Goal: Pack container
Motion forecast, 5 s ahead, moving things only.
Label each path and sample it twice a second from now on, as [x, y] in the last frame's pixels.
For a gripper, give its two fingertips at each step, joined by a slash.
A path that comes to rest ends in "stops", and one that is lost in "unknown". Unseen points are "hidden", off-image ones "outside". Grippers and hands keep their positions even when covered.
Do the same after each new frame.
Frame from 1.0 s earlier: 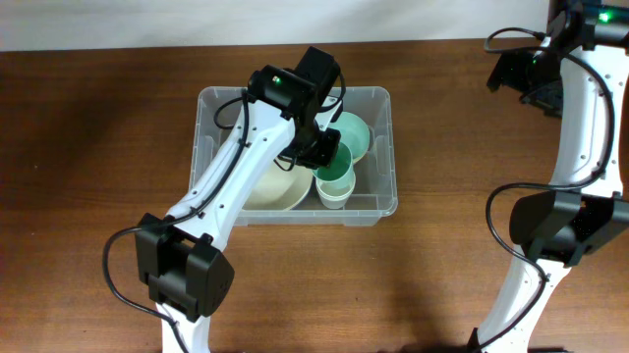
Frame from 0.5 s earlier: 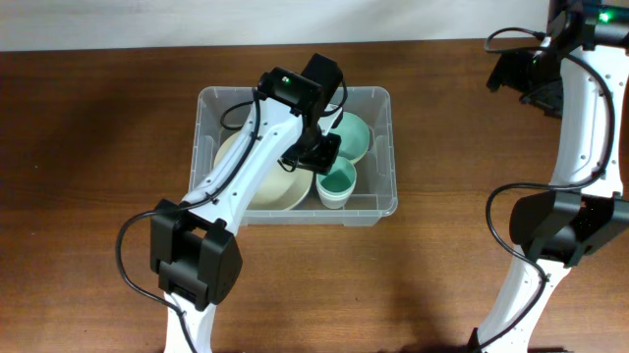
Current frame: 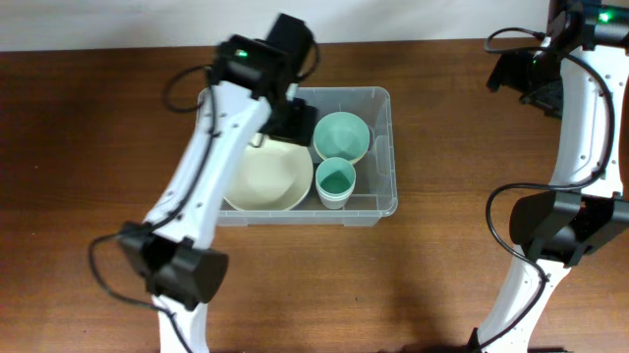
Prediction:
robot's left gripper: [246, 129]/[299, 138] [150, 162]/[221, 159] [111, 213]/[188, 204] [150, 143]/[220, 152] [150, 181]/[212, 188] [150, 204]/[212, 209] [156, 215]/[214, 219] [163, 221]/[218, 226] stops
robot's right gripper: [493, 89]/[540, 110] [493, 89]/[540, 110] [493, 89]/[540, 110] [493, 89]/[540, 110] [493, 89]/[541, 110] [493, 89]/[540, 110] [493, 89]/[540, 110] [493, 89]/[540, 110] [493, 89]/[540, 110] [494, 89]/[542, 110] [453, 32]/[504, 46]

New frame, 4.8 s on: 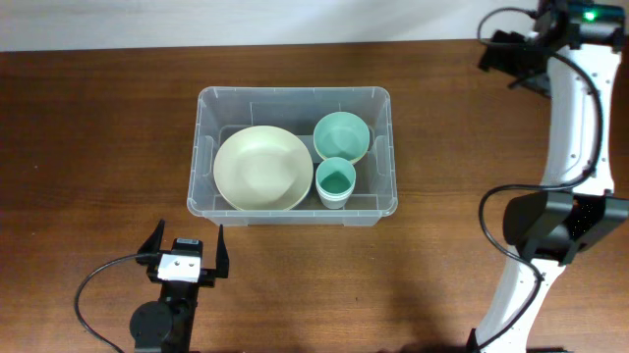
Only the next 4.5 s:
robot's right gripper: [482, 62]/[529, 81] [460, 18]/[518, 27] [459, 44]/[527, 44] [465, 152]/[529, 143] [441, 211]/[501, 193] [433, 214]/[490, 197] [437, 213]/[491, 201] [433, 220]/[485, 209] stops

